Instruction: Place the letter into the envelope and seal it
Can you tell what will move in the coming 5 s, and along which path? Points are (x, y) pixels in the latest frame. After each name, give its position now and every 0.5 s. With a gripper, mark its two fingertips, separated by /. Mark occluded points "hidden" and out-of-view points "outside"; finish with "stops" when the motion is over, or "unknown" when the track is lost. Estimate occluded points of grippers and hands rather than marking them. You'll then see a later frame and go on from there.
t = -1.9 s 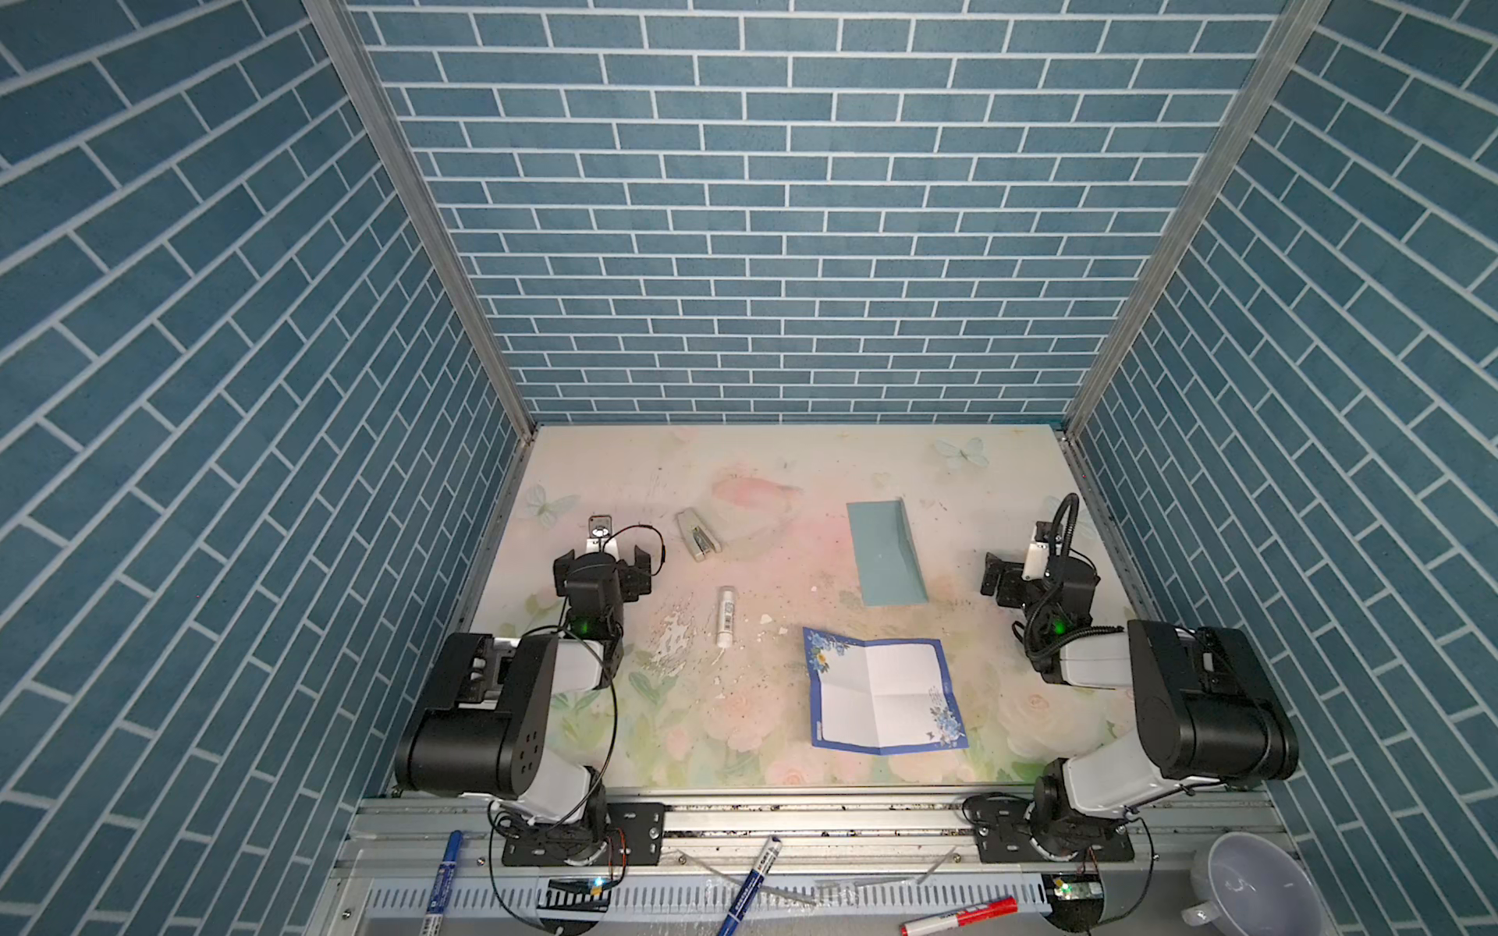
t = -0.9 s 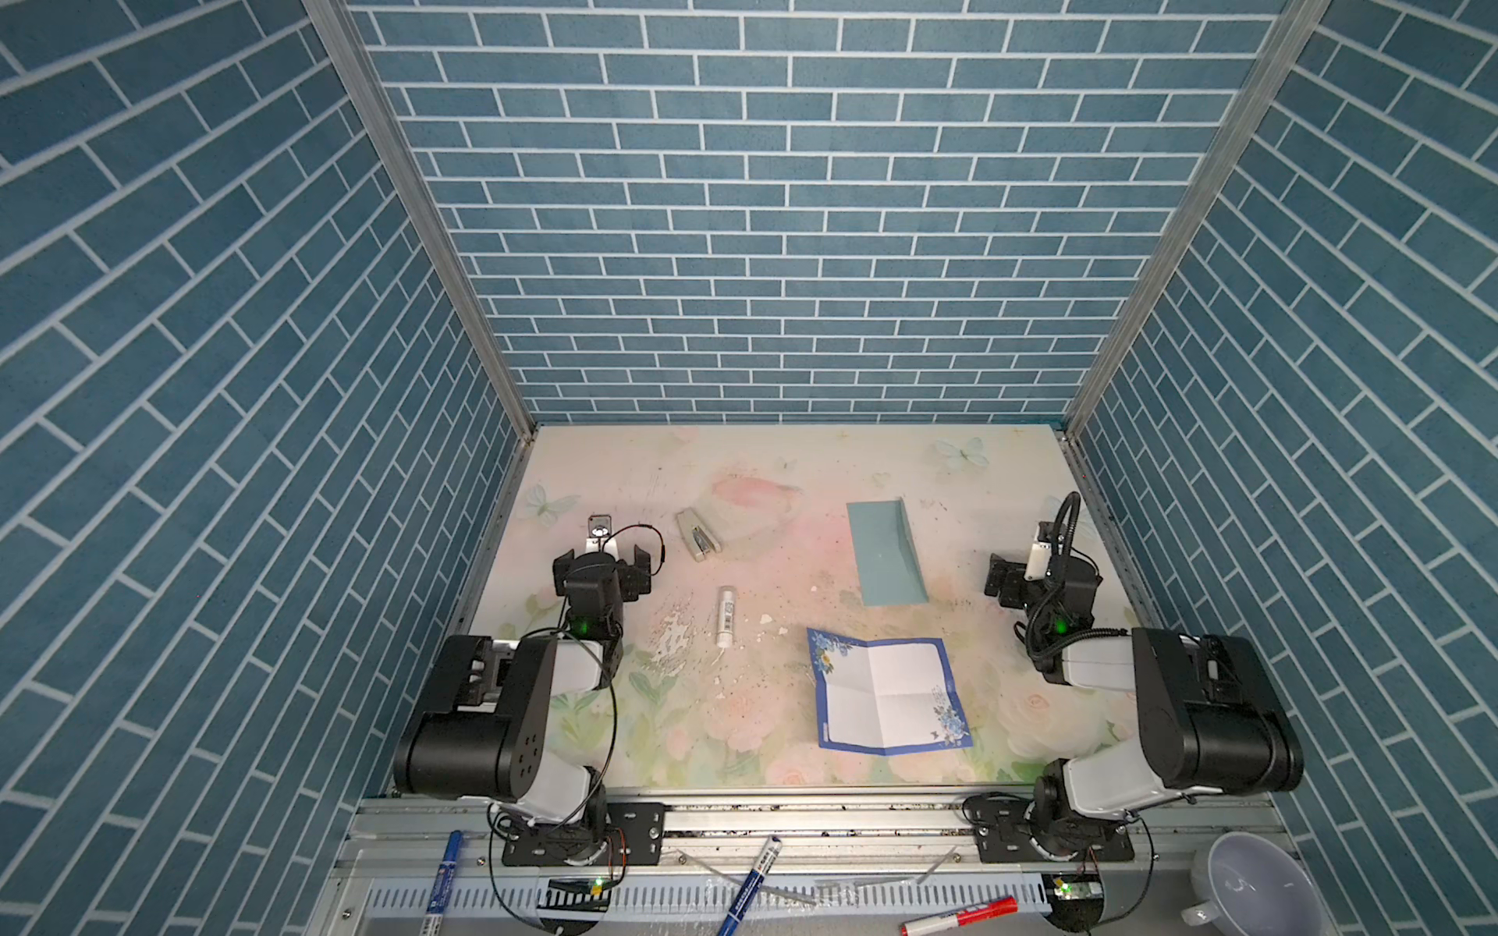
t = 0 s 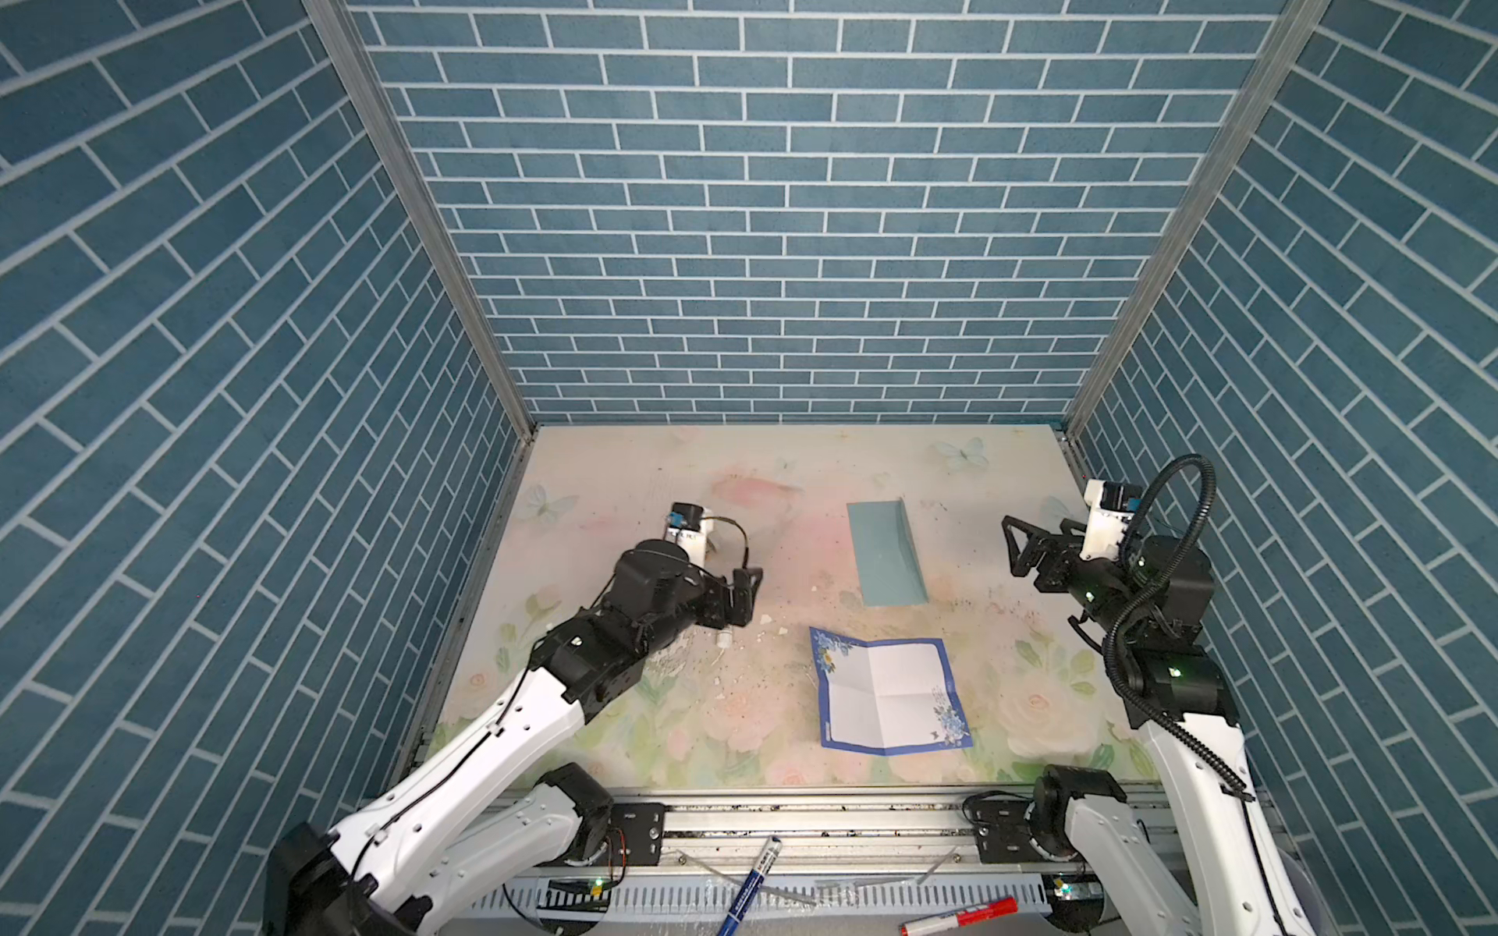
white letter with blue border: (890, 693) (890, 693) (890, 693) (890, 693) (868, 655) (833, 593) (818, 606) stops
robot's left gripper: (702, 562)/(760, 572) (773, 634)/(823, 641) (807, 660)/(847, 660) (831, 673)/(850, 673) (836, 663)/(837, 664) (803, 561)/(804, 562) (779, 584)/(779, 586) (781, 591)/(782, 592) (784, 590)/(785, 591) (780, 584)/(792, 603) (765, 562)/(788, 601)
robot's right gripper: (1008, 519)/(1061, 523) (985, 549)/(1031, 552) (979, 552)/(1024, 554) (973, 554)/(1017, 556) (967, 556)/(1009, 557) (926, 540)/(958, 519) (869, 578)/(888, 547) (851, 581)/(860, 564) (846, 570)/(847, 569) (848, 562)/(848, 561) (859, 567)/(860, 566)

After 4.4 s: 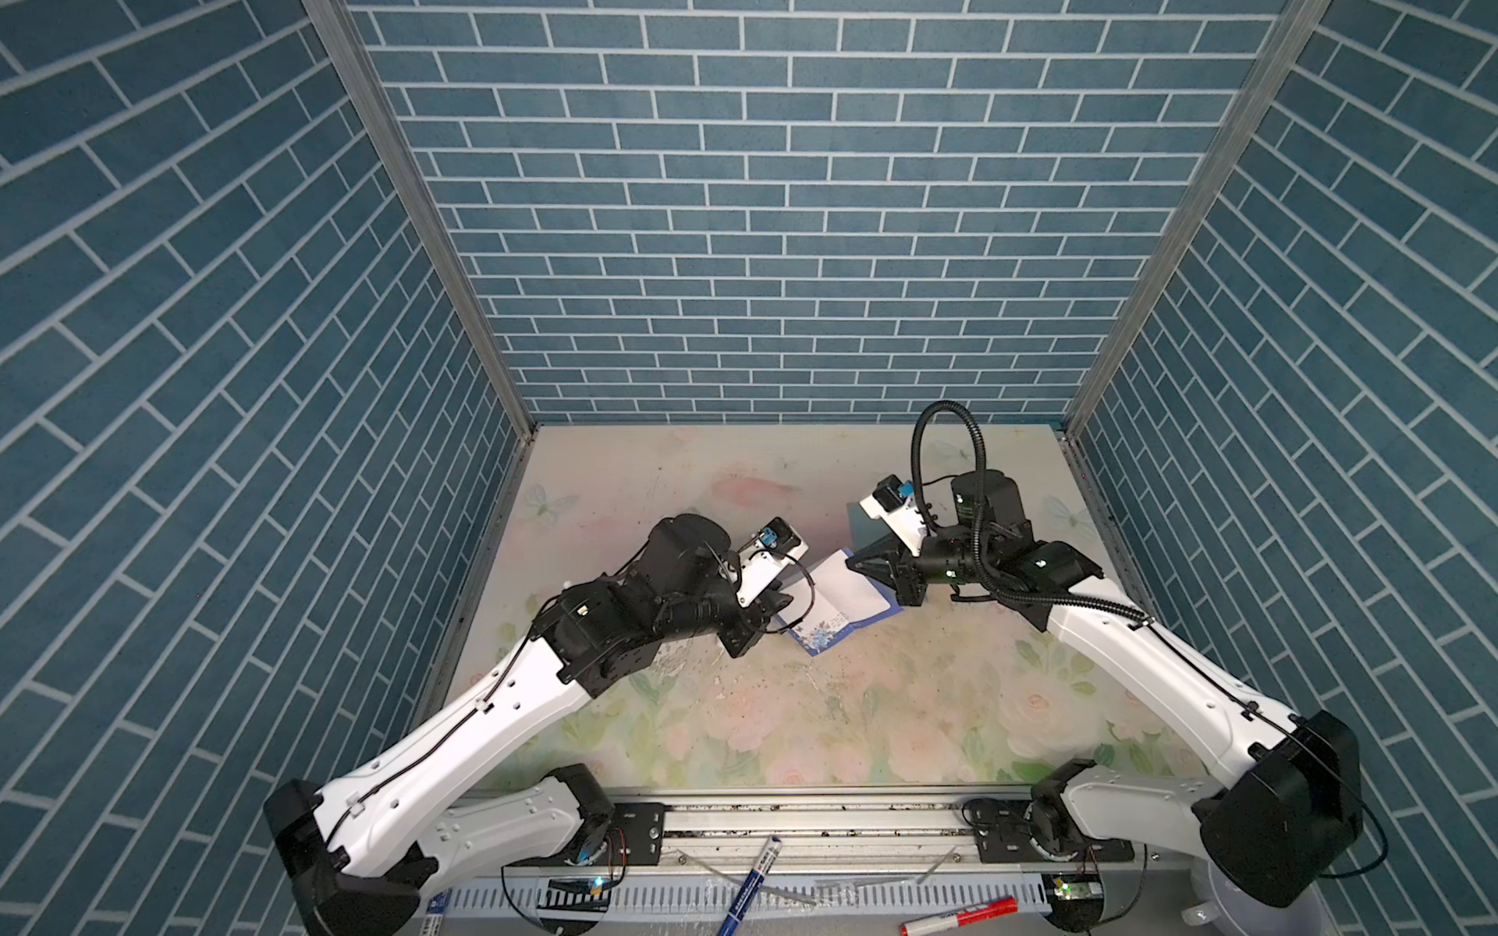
white letter with blue border: (831, 599) (823, 606) (815, 613) (810, 623) (810, 634) (811, 627) (809, 627) (808, 634) (809, 636) (822, 629) (834, 617)
robot's left gripper: (782, 587)/(791, 600) (762, 564)/(785, 602) (790, 552)/(818, 601) (801, 548)/(832, 614) (823, 569)/(839, 612) (830, 593)/(836, 611) (829, 604)/(829, 605) (831, 604)/(831, 606) (833, 607)/(833, 609) (827, 596)/(835, 615) (819, 602)/(823, 611)
robot's right gripper: (846, 564)/(847, 563) (856, 563)/(856, 562) (860, 569)/(860, 568) (848, 583)/(848, 582) (839, 596)/(839, 595) (838, 596)/(838, 595) (861, 603)/(869, 574) (856, 624)/(865, 578) (832, 604)/(833, 598) (840, 590)/(840, 589) (857, 579)/(857, 578)

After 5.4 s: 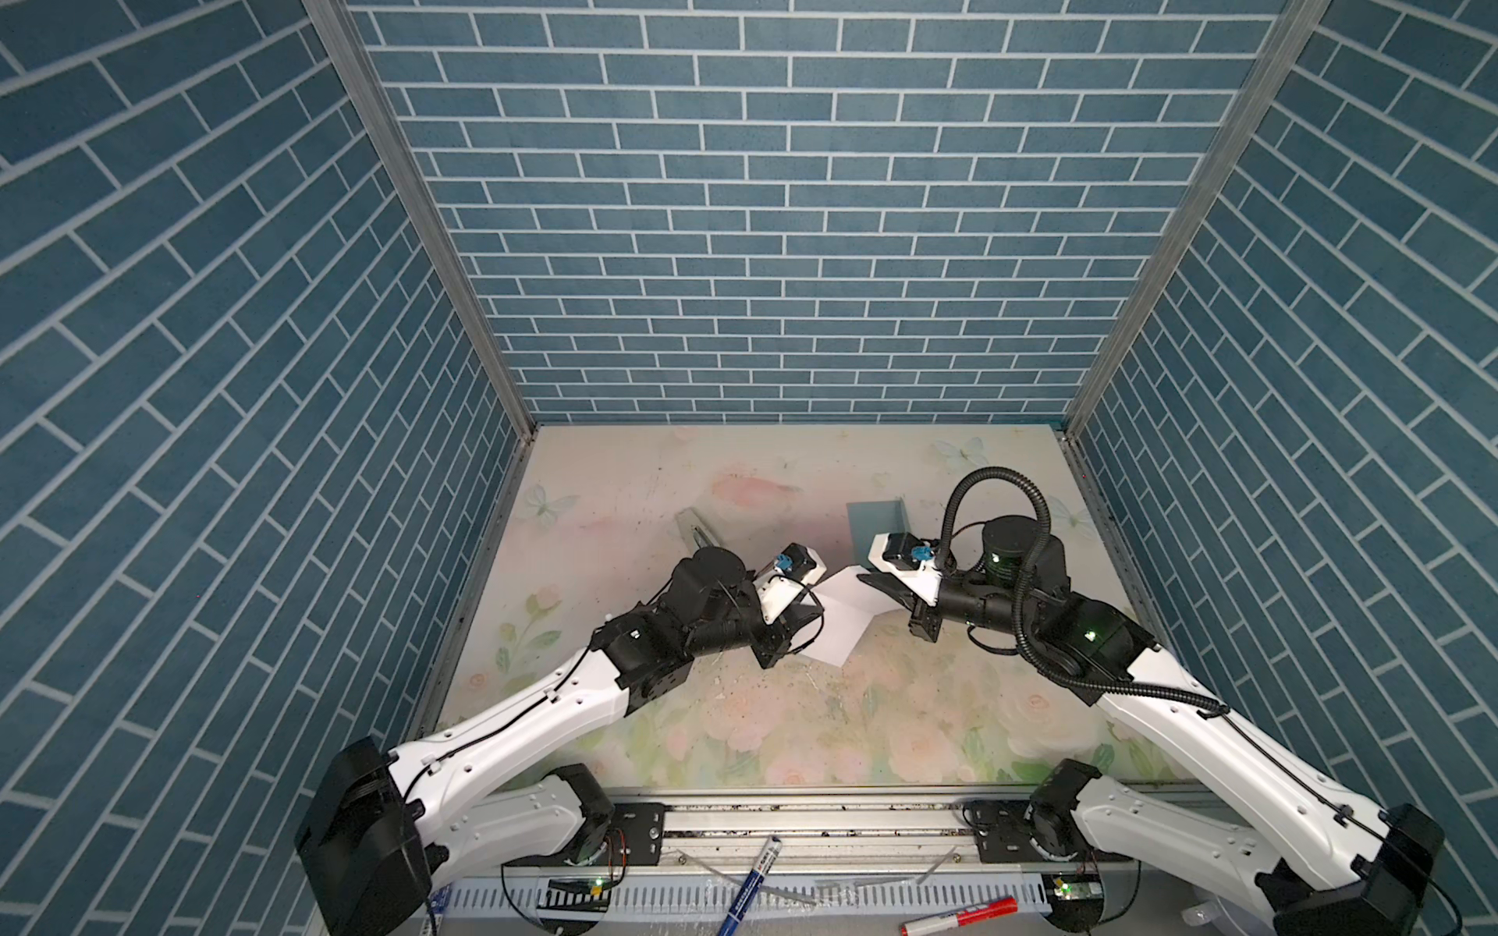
white letter with blue border: (838, 613) (843, 599) (831, 597) (840, 598) (850, 613) (853, 634) (849, 634) (844, 624) (851, 632) (854, 641) (850, 646)
robot's left gripper: (817, 603)/(822, 611) (812, 607)/(813, 609) (805, 599)/(806, 600) (790, 601)/(791, 602) (800, 613)/(801, 615) (810, 613)/(810, 614) (813, 613)/(814, 615) (810, 607)/(816, 619) (785, 589)/(814, 654) (811, 593)/(833, 646) (828, 621)/(835, 648)
robot's right gripper: (858, 577)/(859, 575) (863, 575)/(863, 574) (859, 605)/(869, 571) (873, 660)/(878, 599) (861, 616)/(868, 556) (834, 629)/(836, 583) (826, 624)/(825, 607) (825, 608)/(825, 607) (851, 616)/(851, 615) (845, 630)/(845, 629) (838, 635)/(838, 633)

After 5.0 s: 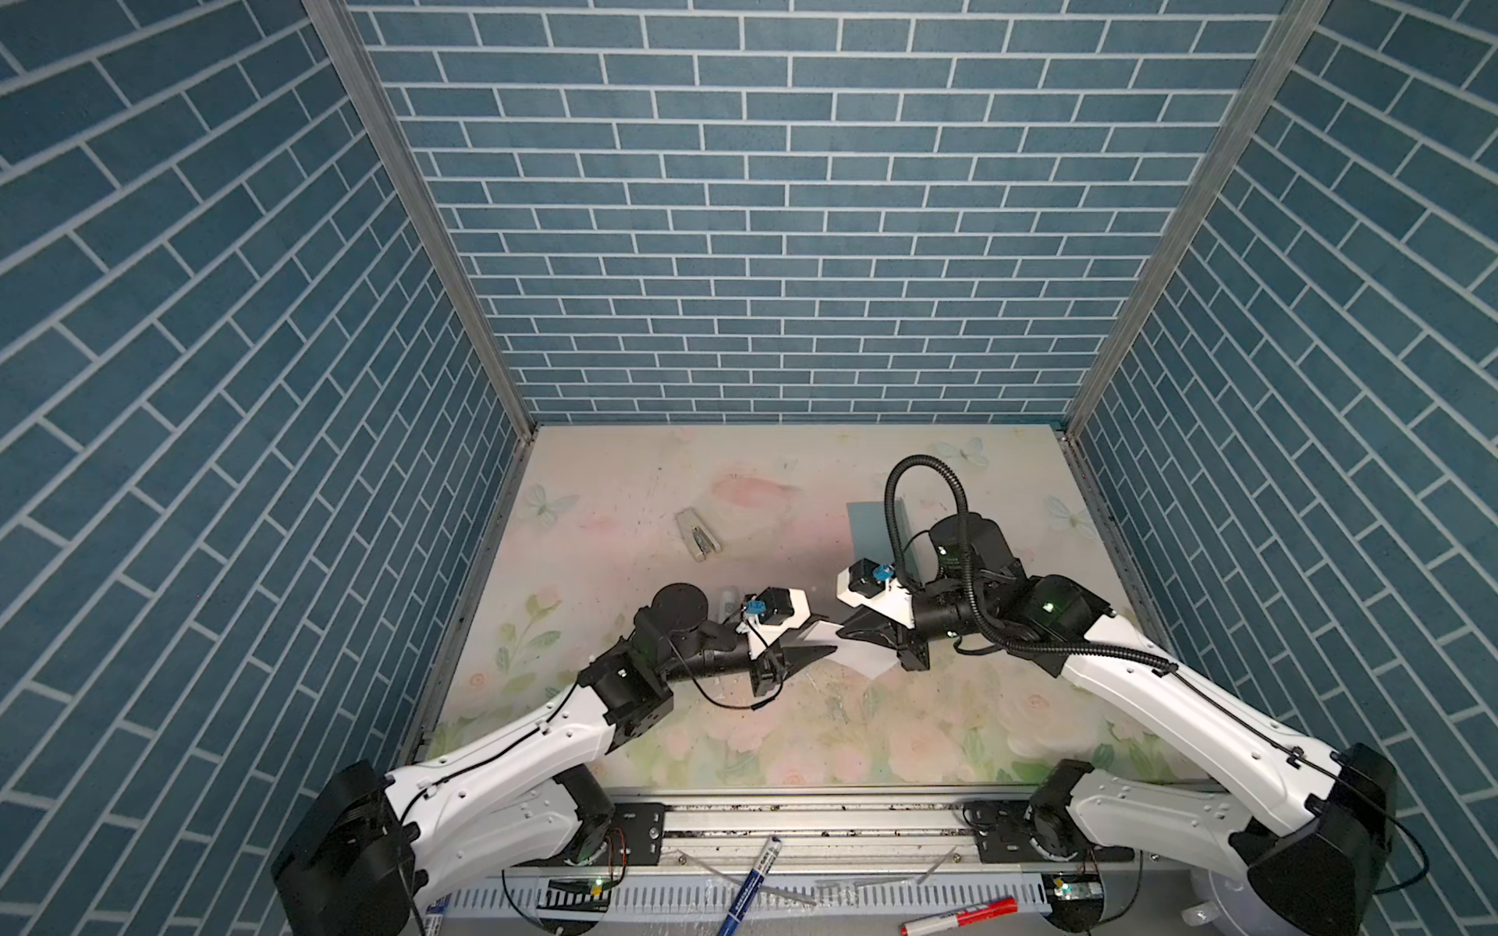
white letter with blue border: (850, 646) (831, 643) (827, 643) (824, 643) (833, 643) (829, 646) (827, 644) (824, 643) (822, 642) (814, 627) (793, 599)
robot's left gripper: (828, 621)/(835, 648) (828, 628)/(829, 629) (821, 624)/(822, 626) (818, 627)/(819, 629) (817, 628)/(818, 630) (816, 629)/(817, 630) (816, 629)/(817, 630) (816, 628)/(817, 630) (815, 628)/(815, 629) (811, 625)/(812, 626) (778, 589)/(779, 590)
robot's right gripper: (838, 635)/(838, 633) (833, 649)/(835, 621) (831, 642)/(845, 577) (821, 640)/(829, 604) (832, 628)/(833, 622) (838, 637)/(841, 621) (847, 635)/(848, 627) (858, 633)/(859, 629) (869, 633)/(870, 628) (873, 635)/(878, 621) (913, 563)/(947, 549)

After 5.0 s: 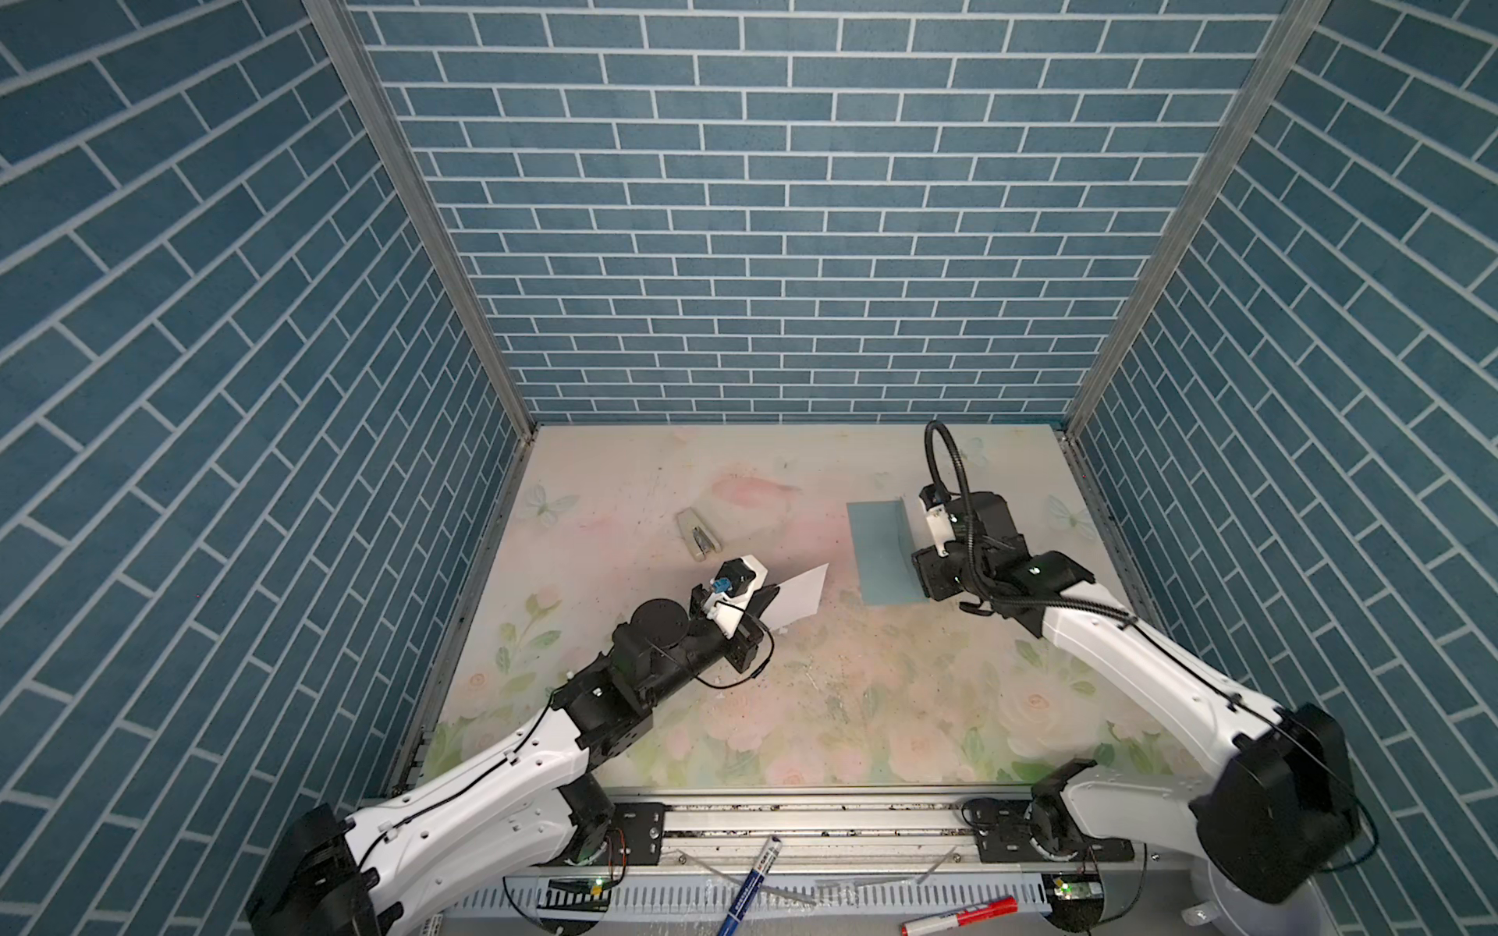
white letter with blue border: (793, 599) (786, 599) (786, 599) (790, 603) (797, 602) (798, 580) (798, 553) (798, 526) (802, 525) (808, 524) (819, 524)
teal envelope: (885, 552) (885, 552) (885, 552) (856, 554) (835, 581) (831, 590) stops
robot's left gripper: (778, 589)/(779, 590) (770, 591)/(771, 592) (770, 590)/(771, 591) (773, 592)/(774, 593) (780, 588)/(781, 589) (781, 578)/(782, 579) (766, 547)/(767, 547) (759, 522)/(759, 522) (761, 519)/(761, 519) (764, 525)/(765, 524) (767, 540)/(781, 533)
robot's right gripper: (913, 563)/(947, 549) (896, 544)/(925, 534) (909, 541)/(910, 541) (884, 535)/(885, 535) (865, 574)/(866, 574) (855, 580)/(865, 582) (860, 539)/(891, 543) (837, 525)/(855, 533) (817, 523)/(827, 532) (817, 513)/(819, 516) (822, 516)/(822, 517)

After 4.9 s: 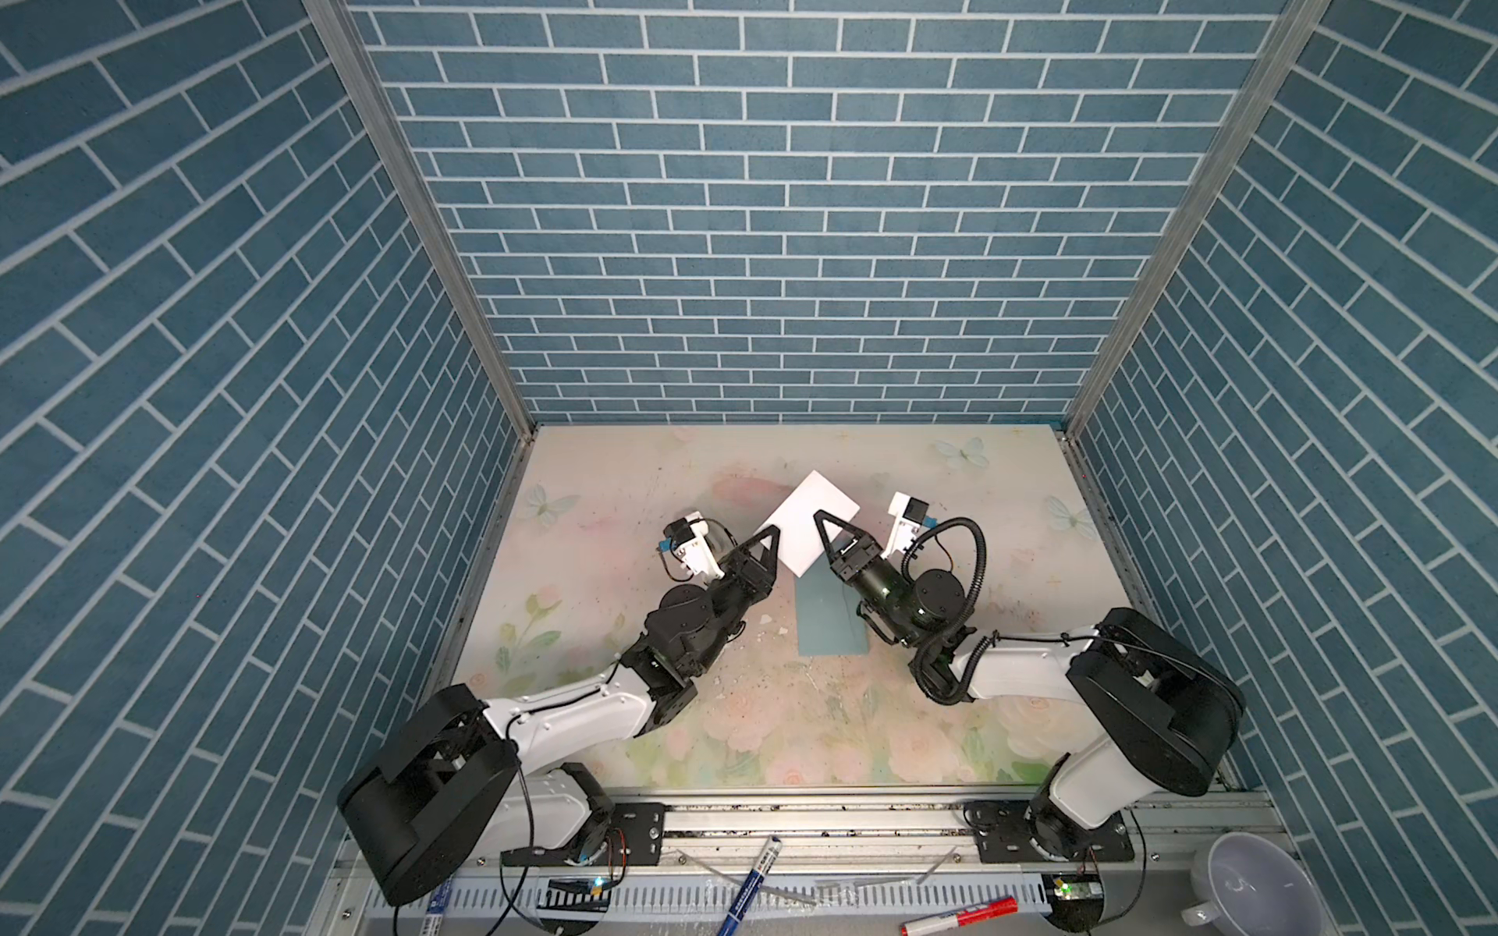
white letter with blue border: (810, 522) (857, 534) (880, 559) (870, 557) (872, 555) (881, 558) (882, 572) (879, 583) (876, 591) (870, 592) (862, 591)
robot's left gripper: (769, 533)/(776, 528) (752, 555)/(788, 550) (777, 586)/(813, 582) (793, 594)/(819, 590) (800, 605)/(821, 600) stops
robot's right gripper: (818, 514)/(818, 514) (868, 525)/(868, 525) (880, 547)/(881, 547) (864, 546)/(865, 546) (869, 545)/(870, 545) (879, 545)/(880, 545) (887, 561)/(888, 561) (883, 570)/(884, 570) (875, 580)/(876, 580) (865, 582)/(866, 582) (858, 581)/(859, 581)

